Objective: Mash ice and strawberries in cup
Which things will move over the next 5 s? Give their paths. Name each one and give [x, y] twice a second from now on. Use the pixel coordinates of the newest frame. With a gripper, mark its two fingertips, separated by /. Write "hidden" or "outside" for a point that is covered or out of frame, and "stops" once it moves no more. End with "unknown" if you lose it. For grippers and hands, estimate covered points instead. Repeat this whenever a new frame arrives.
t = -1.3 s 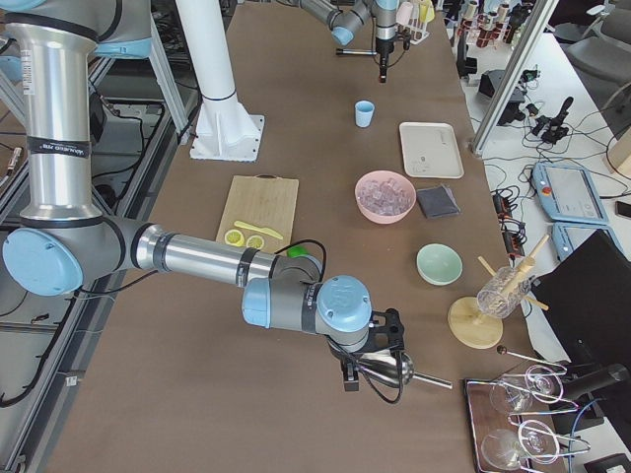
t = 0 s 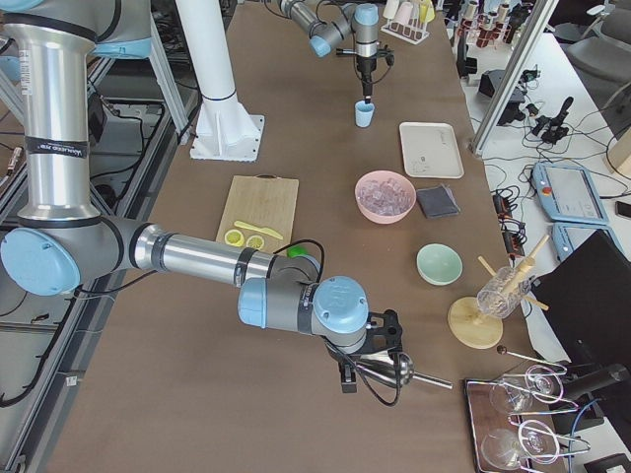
steel muddler with black tip: [356, 52] [356, 52] [356, 52] [356, 52] [356, 52] [356, 52] [369, 48] [389, 42] [409, 37] [406, 47] [398, 62]
robot's left gripper: [365, 97]/[366, 104] [378, 69]/[379, 77] [377, 50]/[377, 59] [371, 49]/[371, 56] [366, 47]/[367, 54] [365, 51]/[365, 55] [365, 52]/[365, 55] [374, 51]/[373, 54] [417, 37]/[416, 40] [441, 6]/[438, 8] [417, 41]/[414, 43]
robot's right gripper: [346, 339]/[350, 379] [347, 334]/[350, 374] [357, 325]/[361, 365] [365, 318]/[370, 358] [365, 318]/[370, 358] [363, 320]/[367, 359] [363, 319]/[368, 359] [365, 318]/[370, 358] [366, 322]/[371, 361] [361, 322]/[365, 361] [356, 321]/[358, 360]

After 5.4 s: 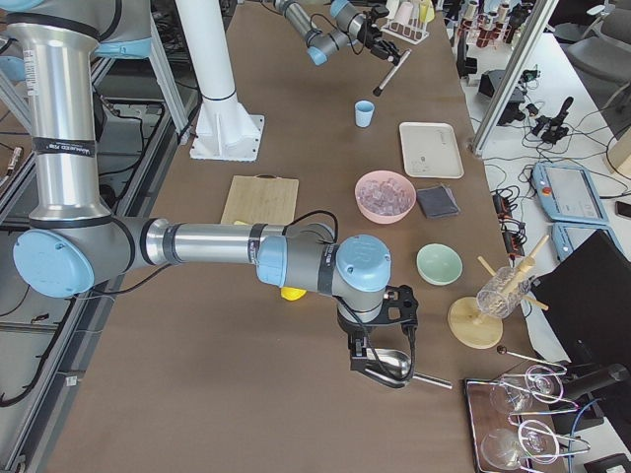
steel muddler with black tip: [392, 72] [390, 74] [388, 77] [386, 80] [388, 65] [391, 48] [388, 39] [372, 44] [357, 48] stops
robot's left gripper: [403, 63]/[399, 65] [389, 76]/[385, 77] [382, 81]/[378, 83] [395, 69]/[391, 71] [389, 79]/[385, 81] [408, 51]/[405, 53] [394, 33]/[393, 35] [367, 37]/[366, 40] [364, 39]/[363, 42] [386, 11]/[384, 20] outside/[383, 2]
robot's right gripper: [354, 321]/[356, 361] [347, 324]/[349, 364] [340, 326]/[340, 365] [335, 327]/[335, 366] [333, 326]/[333, 366] [331, 325]/[330, 365] [330, 320]/[328, 360] [331, 317]/[329, 357] [333, 313]/[331, 353] stops

